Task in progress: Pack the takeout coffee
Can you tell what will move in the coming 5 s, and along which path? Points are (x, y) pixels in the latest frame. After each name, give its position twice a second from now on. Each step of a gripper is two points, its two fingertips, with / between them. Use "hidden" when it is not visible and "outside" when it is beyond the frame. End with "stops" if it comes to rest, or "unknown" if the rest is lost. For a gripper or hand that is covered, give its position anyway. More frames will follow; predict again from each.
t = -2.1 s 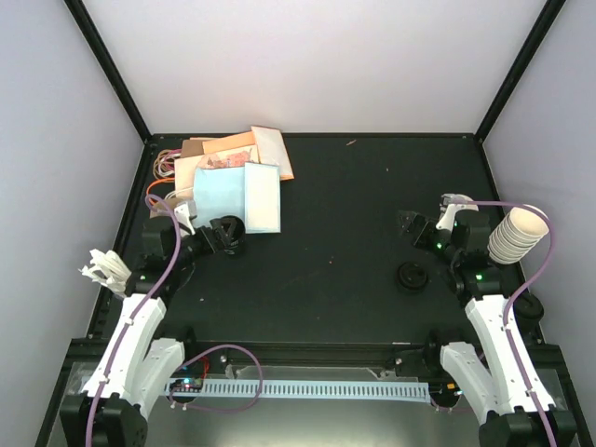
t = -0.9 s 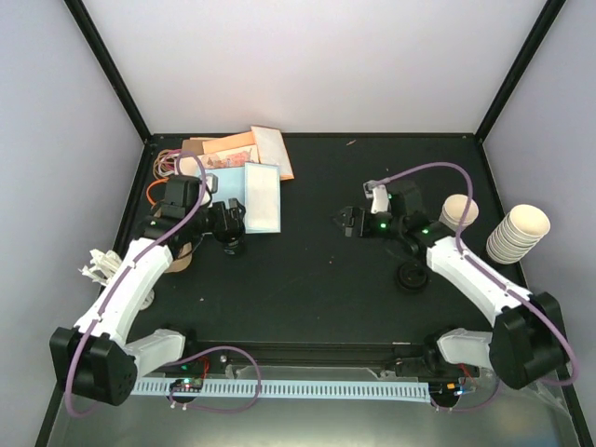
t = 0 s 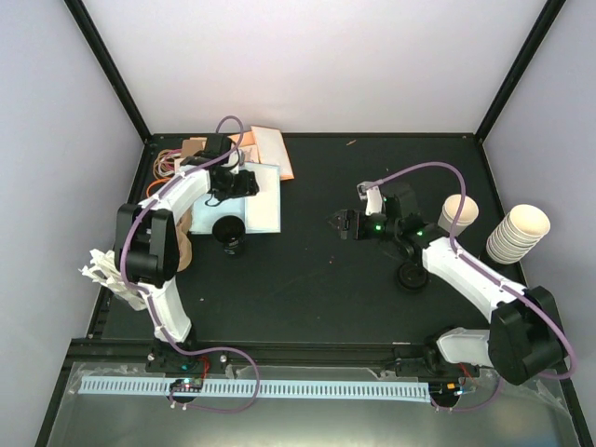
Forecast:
light blue paper bag: (236, 198) (236, 198) (236, 196) (239, 183) (244, 161) (260, 144) (302, 177) (316, 215) (325, 252) (328, 264) (328, 264)
left gripper: (259, 190)/(256, 178) (258, 193)/(256, 185) (259, 190)/(258, 186) (261, 176)/(260, 172) (263, 152)/(263, 148) (278, 138)/(278, 134) (322, 175)/(323, 171) (329, 200)/(332, 191) (332, 223)/(336, 207) (314, 237)/(319, 221) (295, 244)/(301, 231)
right gripper: (329, 223)/(332, 213) (331, 223)/(333, 214) (331, 223)/(332, 214) (333, 223)/(333, 214) (337, 223)/(335, 214) (345, 221)/(342, 212) (371, 228)/(369, 212) (371, 235)/(370, 219) (368, 242)/(368, 226) (363, 246)/(364, 229) (359, 248)/(361, 231)

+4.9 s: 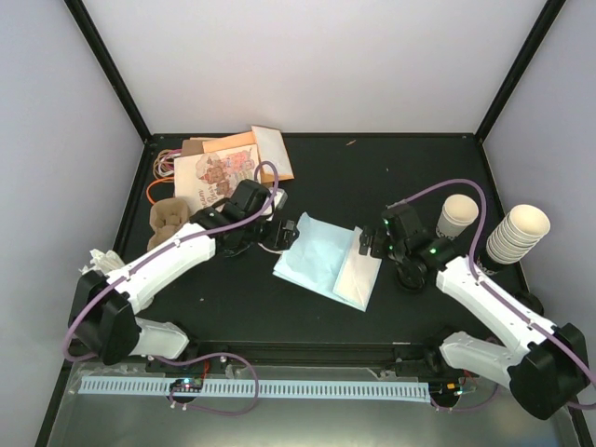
light blue paper bag: (328, 264) (328, 264) (328, 264) (326, 264) (316, 252) (301, 233) (298, 223) stops
left gripper: (293, 244)/(300, 230) (301, 245)/(305, 234) (302, 243)/(306, 236) (297, 241)/(301, 237) (290, 231)/(292, 227) (282, 214)/(282, 209) (279, 210)/(280, 206) (277, 209)/(278, 205) (276, 209)/(277, 206) stops
right gripper: (359, 248)/(361, 231) (358, 249)/(361, 232) (358, 248)/(360, 231) (358, 248)/(360, 232) (353, 246)/(354, 231) (344, 241)/(343, 229) (337, 242)/(337, 229) (329, 243)/(330, 229) (320, 244)/(319, 232) (319, 243)/(318, 232) (330, 249)/(330, 241)

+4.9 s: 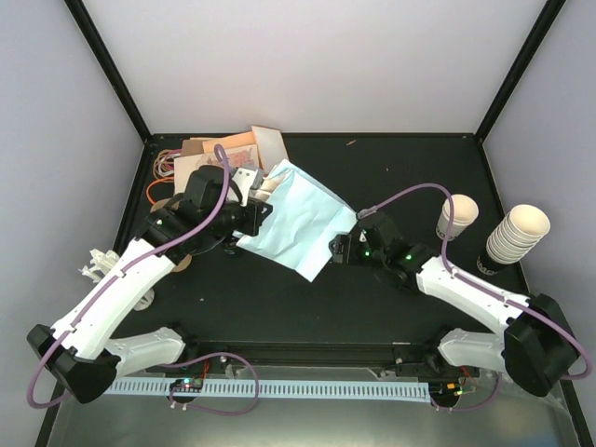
left gripper: (272, 210)/(273, 206) (274, 210)/(275, 206) (273, 208)/(274, 205) (267, 205)/(268, 202) (262, 206)/(262, 202) (262, 208)/(262, 204) (265, 209)/(265, 205) (270, 211)/(270, 208) (281, 211)/(281, 208) (278, 213)/(280, 209) (298, 221)/(300, 217)
right gripper: (330, 250)/(330, 241) (330, 248)/(330, 243) (335, 246)/(335, 242) (339, 244)/(339, 241) (343, 246)/(343, 242) (346, 247)/(346, 244) (346, 248)/(346, 245) (346, 250)/(346, 246) (341, 250)/(341, 247) (337, 250)/(337, 246) (333, 253)/(334, 249)

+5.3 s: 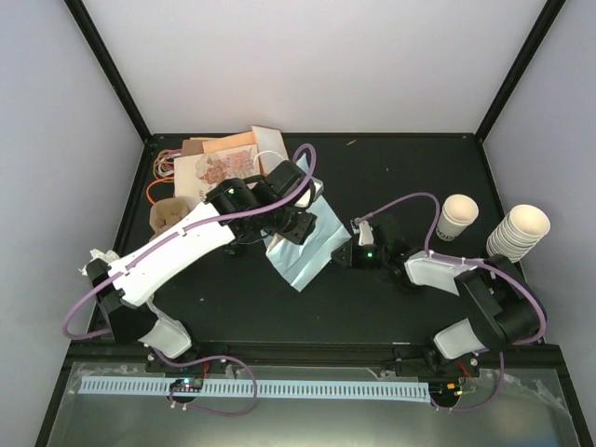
left gripper: (313, 226)/(315, 223) (321, 229)/(325, 221) (287, 217)/(292, 199) (272, 216)/(277, 196) (268, 220)/(273, 203) (273, 225)/(278, 209) (276, 218)/(282, 204) (285, 209)/(289, 195) (290, 208)/(293, 197) (293, 206)/(295, 199) (298, 206)/(299, 200)
right gripper: (331, 256)/(332, 251) (348, 250)/(349, 243) (359, 238)/(359, 228) (354, 229)/(353, 216) (347, 222)/(344, 207) (332, 218)/(338, 203) (312, 213)/(333, 198) (314, 208)/(331, 193) (311, 200)/(326, 190) (312, 194)/(319, 189) (321, 202)/(325, 198)

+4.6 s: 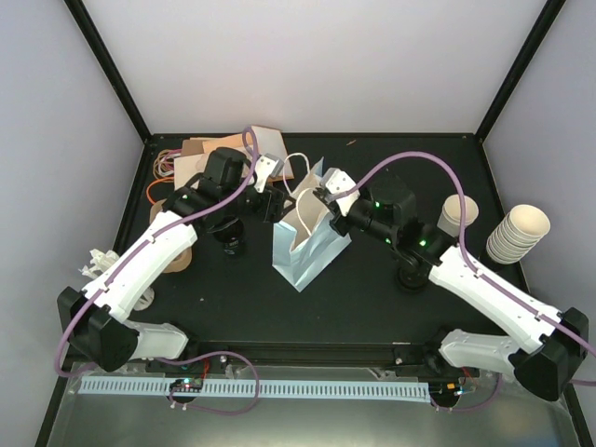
light blue paper bag: (310, 230) (314, 233) (315, 235) (316, 236) (313, 234) (310, 232) (303, 231) (297, 230) stops
left gripper: (293, 206)/(295, 199) (299, 206)/(300, 200) (311, 209)/(314, 204) (304, 198)/(307, 194) (294, 195)/(297, 192) (286, 195)/(289, 191) (291, 200)/(294, 196) (292, 202)/(296, 196) (282, 213)/(289, 196) (290, 215)/(297, 199) (296, 211)/(302, 198)
right gripper: (313, 193)/(318, 189) (322, 204)/(326, 200) (325, 207)/(329, 204) (333, 213)/(336, 209) (347, 225)/(350, 222) (359, 235)/(362, 232) (355, 239)/(361, 232) (352, 239)/(359, 231) (355, 238)/(362, 229) (355, 237)/(362, 229) (355, 238)/(368, 226)

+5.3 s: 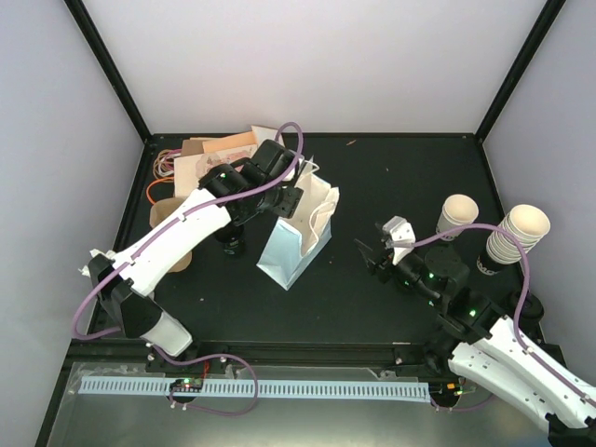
light blue paper bag: (297, 229) (292, 231) (290, 231) (289, 229) (295, 217) (302, 216) stops
left gripper: (296, 206)/(302, 196) (288, 200)/(292, 196) (282, 206)/(285, 200) (280, 207)/(284, 201) (283, 198)/(286, 193) stops
right gripper: (355, 239)/(375, 223) (371, 215)/(396, 212) (389, 208)/(412, 209) (404, 204)/(423, 205) stops

